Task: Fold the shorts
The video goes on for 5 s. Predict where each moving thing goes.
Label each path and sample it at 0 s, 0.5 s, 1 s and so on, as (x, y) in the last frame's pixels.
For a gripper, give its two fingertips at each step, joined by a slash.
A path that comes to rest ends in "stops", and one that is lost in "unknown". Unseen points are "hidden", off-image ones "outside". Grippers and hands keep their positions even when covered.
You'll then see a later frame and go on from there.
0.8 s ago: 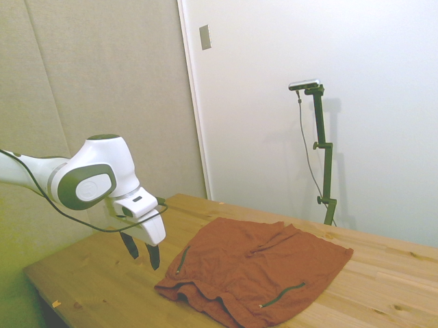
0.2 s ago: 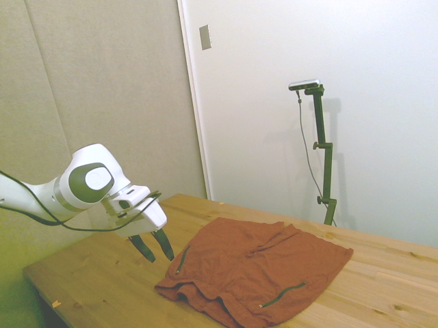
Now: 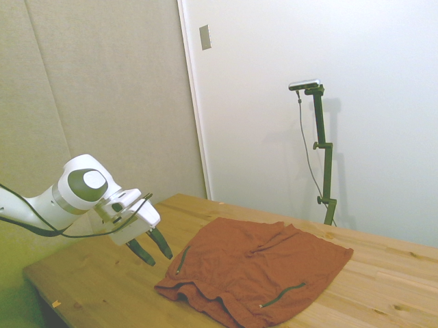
rust-colored shorts: (253, 266) (253, 266) (253, 266) (253, 266) (253, 266) (253, 266) (252, 266) (249, 267) (261, 271) (264, 272) (266, 272)
gripper: (169, 256)/(154, 262) (165, 264)/(151, 276) (175, 276)/(161, 289) (179, 275)/(165, 287) (174, 278)/(166, 284) (174, 281)/(172, 282) (167, 274)/(167, 274) (173, 266)/(173, 266) (210, 261)/(210, 261) (236, 290)/(236, 290) (244, 300)/(240, 298)

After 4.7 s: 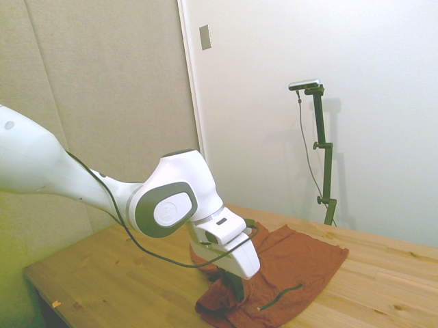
rust-colored shorts: (266, 272) (266, 272) (266, 272) (266, 272) (266, 272) (266, 272) (266, 272) (267, 272) (269, 271) (271, 271) (276, 273)
gripper: (239, 298)/(239, 298) (245, 302)/(238, 298) (248, 282)/(231, 277) (226, 236)/(206, 246) (202, 233)/(186, 246) (201, 236)/(185, 249) (211, 238)/(195, 251) (218, 238)/(208, 246) (220, 237)/(217, 240) (246, 218)/(246, 218) (301, 220)/(301, 220)

